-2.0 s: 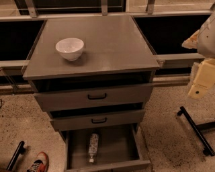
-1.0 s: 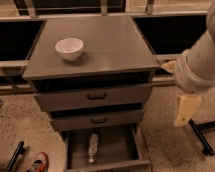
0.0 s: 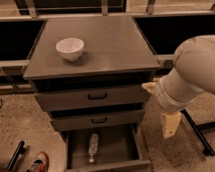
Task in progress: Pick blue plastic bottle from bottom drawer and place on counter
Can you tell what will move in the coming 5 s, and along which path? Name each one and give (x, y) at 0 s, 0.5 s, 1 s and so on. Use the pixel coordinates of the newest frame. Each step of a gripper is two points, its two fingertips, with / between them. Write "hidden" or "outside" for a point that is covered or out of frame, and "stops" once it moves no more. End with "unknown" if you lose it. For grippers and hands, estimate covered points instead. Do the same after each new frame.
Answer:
robot gripper: (142, 86)/(167, 137) (141, 84)/(167, 135) (136, 86)/(163, 135) (128, 91)/(158, 136) (121, 95)/(152, 137) (121, 94)/(153, 135) (112, 101)/(148, 136) (112, 103)/(149, 136) (106, 109)/(145, 137) (98, 117)/(139, 139) (96, 120)/(136, 140)

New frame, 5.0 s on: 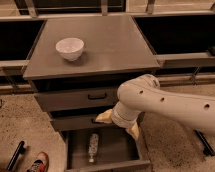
robot gripper: (96, 120)/(136, 140) (93, 127)/(131, 141) (88, 141)/(125, 145) (89, 141)/(125, 145) (87, 141)/(121, 148) (84, 141)/(117, 151) (84, 141)/(115, 152) (79, 143)/(107, 156) (78, 143)/(104, 156) (79, 143)/(103, 155) (80, 143)/(103, 155)

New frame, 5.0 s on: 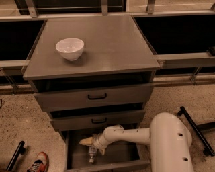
robot gripper: (80, 143)/(103, 155) (78, 144)/(102, 155) (77, 145)/(101, 155) (77, 147)/(101, 156) (78, 147)/(101, 156) (79, 148)/(101, 156) (81, 150)/(101, 156) (85, 152)/(96, 156) (85, 153)/(96, 156) (86, 153)/(96, 157) (88, 153)/(97, 157)

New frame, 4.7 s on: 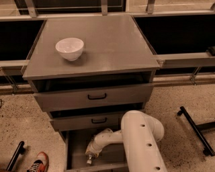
clear plastic bottle with blue label: (93, 149) (95, 148) (98, 147) (99, 147) (100, 146) (102, 145) (105, 142) (107, 136) (109, 120) (107, 88) (105, 59)
robot gripper: (86, 154)/(96, 157) (88, 153)/(98, 157) (91, 153)/(100, 156) (92, 152)/(101, 156) (93, 150)/(101, 157) (94, 148)/(102, 157) (97, 146)/(104, 155) (99, 140)/(106, 149) (100, 125)/(108, 136) (96, 92)/(107, 107) (93, 61)/(105, 79)

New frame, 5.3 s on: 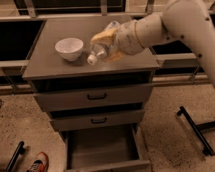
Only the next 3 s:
clear plastic bottle with blue label: (105, 41) (98, 29) (98, 32) (100, 35) (98, 40) (95, 41) (91, 39)
white bowl: (70, 49) (70, 49) (70, 49) (70, 49) (69, 49) (67, 49) (63, 50)
robot gripper: (91, 41)/(103, 60) (83, 27)/(96, 48) (83, 31)/(97, 48) (87, 37)/(102, 50) (86, 43)/(101, 54) (83, 44)/(98, 55) (77, 40)/(91, 52)

